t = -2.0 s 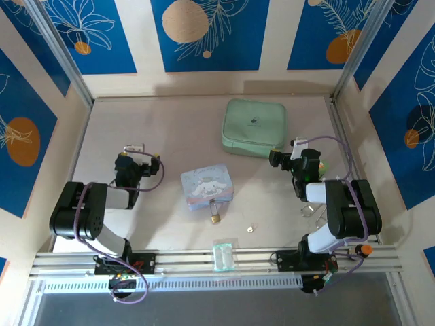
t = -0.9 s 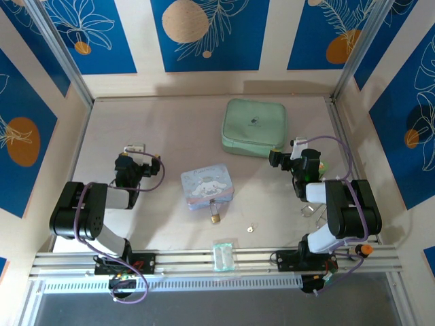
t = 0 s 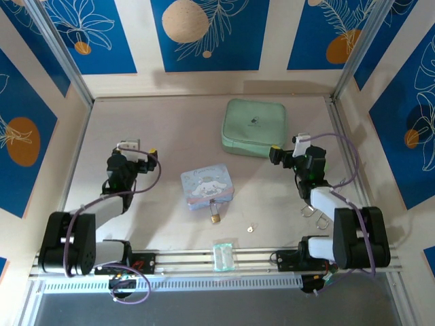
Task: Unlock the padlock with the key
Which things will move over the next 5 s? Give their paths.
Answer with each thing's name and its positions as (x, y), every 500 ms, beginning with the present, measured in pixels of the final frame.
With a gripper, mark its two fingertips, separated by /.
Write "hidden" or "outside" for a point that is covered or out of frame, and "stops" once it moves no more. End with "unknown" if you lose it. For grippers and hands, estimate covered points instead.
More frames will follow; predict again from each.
small key on a ring: (251, 228) (251, 228) (251, 228) (251, 228) hidden hidden hidden hidden hidden (228, 197) (218, 190)
robot's left gripper: (127, 148)/(151, 150) (139, 152)/(155, 143) (184, 169)/(205, 168) (205, 188)/(227, 191) (206, 186)/(228, 188) (207, 186)/(228, 187) (207, 186)/(228, 187) (208, 187)/(228, 187) (217, 191)/(230, 188) (217, 200)/(226, 187) (220, 189)/(219, 175)
robot's right gripper: (275, 147)/(297, 145) (273, 147)/(292, 153) (246, 190)/(264, 193) (249, 218)/(262, 219) (249, 227)/(259, 226) (251, 229)/(258, 229) (254, 229)/(257, 229) (256, 224)/(256, 224) (243, 208)/(243, 208) (232, 197)/(232, 197) (218, 187)/(218, 187)

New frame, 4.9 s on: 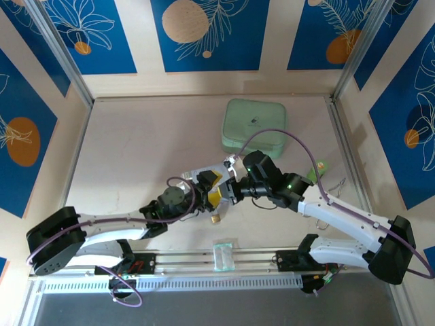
small key on a ring: (219, 191) (216, 189) (212, 184) (212, 162) (213, 154) (214, 155) (214, 156) (220, 164) (229, 180) (237, 194) (240, 199)
robot's left gripper: (220, 191)/(220, 175) (216, 183)/(215, 179) (212, 180)/(212, 180) (211, 150)/(211, 150) (213, 143)/(213, 143) (215, 145)/(215, 145) (215, 146)/(215, 145) (197, 154)/(209, 147) (197, 195)/(214, 192) (205, 212)/(217, 211) (207, 213)/(219, 211)
robot's right gripper: (219, 188)/(219, 188) (217, 188)/(217, 188) (215, 188)/(222, 184) (217, 166)/(222, 165) (218, 156)/(219, 156) (214, 156)/(215, 156) (215, 156)/(215, 156) (222, 161)/(222, 161) (232, 182)/(232, 182) (240, 196)/(240, 196) (243, 199)/(243, 199)

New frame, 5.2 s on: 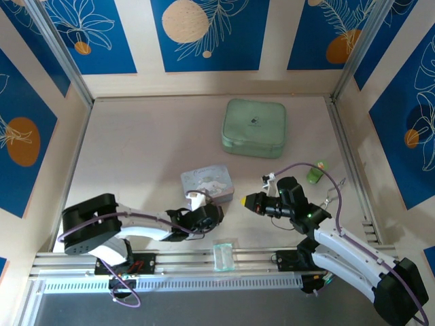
small key on a ring: (241, 200) (240, 202) (238, 204) (235, 207) (233, 207) (232, 206) stops
light blue cartoon tin box: (207, 186) (207, 186) (208, 184) (208, 181) (209, 178) stops
robot's left gripper: (210, 212)/(219, 210) (214, 211)/(217, 210) (213, 207)/(215, 207) (214, 202)/(215, 201) (221, 196)/(222, 195) stops
robot's right gripper: (243, 201)/(243, 201) (243, 203)/(243, 203) (237, 208)/(237, 208) (233, 209)/(233, 209) (237, 206)/(237, 206) (235, 207)/(235, 207) (235, 206)/(235, 206) (237, 206)/(237, 206) (235, 203)/(235, 203) (235, 204)/(235, 204) (236, 206)/(236, 206)

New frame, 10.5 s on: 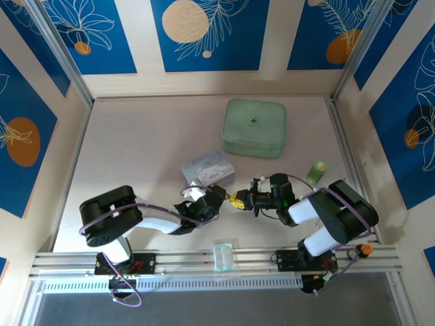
small key on a ring: (230, 198) (228, 199) (227, 199) (225, 202) (218, 206) (215, 209) (214, 208) (212, 206) (214, 203) (219, 204) (220, 206)
brass padlock: (223, 194) (222, 195) (220, 196) (219, 197) (213, 201) (210, 203) (209, 202) (208, 201) (210, 199) (214, 199) (214, 200)
light blue cartoon tin box: (208, 172) (207, 173) (206, 174) (206, 175) stops
robot's left gripper: (222, 191)/(223, 189) (221, 189)/(221, 187) (218, 191)/(218, 190) (216, 194)/(217, 192) (211, 196)/(212, 195) (206, 198)/(207, 197) (206, 198)/(207, 197) (207, 198)/(208, 197) (208, 197)/(209, 196) (212, 196)/(213, 194) (212, 196)/(213, 195)
robot's right gripper: (231, 198)/(231, 198) (229, 195)/(230, 197) (227, 199)/(228, 199) (232, 198)/(236, 203) (230, 196)/(250, 192) (224, 211)/(234, 199) (217, 213)/(222, 205) (214, 207)/(216, 204) (216, 206)/(218, 204) (221, 203)/(224, 201) (223, 202)/(227, 200)

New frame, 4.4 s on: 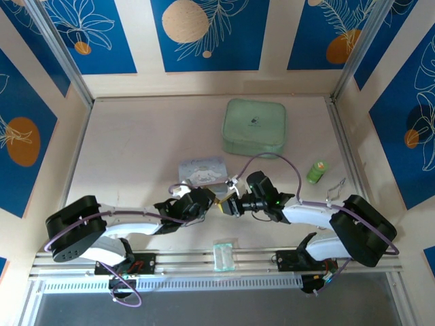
small key on a ring: (219, 204) (220, 205) (219, 207) (217, 208) (213, 207) (210, 207) (208, 208) (210, 205) (213, 205) (216, 206) (220, 205)
robot's left gripper: (212, 196)/(213, 194) (212, 196)/(213, 195) (212, 199)/(213, 198) (212, 199)/(213, 198) (211, 200)/(212, 199) (207, 199)/(208, 197) (202, 201)/(205, 196) (203, 199)/(203, 199) (206, 201)/(210, 195) (212, 197)/(213, 197) (213, 198)/(213, 197)
robot's right gripper: (220, 204)/(223, 202) (223, 203)/(226, 201) (225, 200)/(235, 194) (217, 213)/(224, 200) (212, 208)/(217, 199) (211, 205)/(213, 201) (212, 206)/(213, 203) (213, 206)/(214, 204) (215, 209)/(217, 206) (217, 213)/(222, 207) (224, 205)/(230, 200)

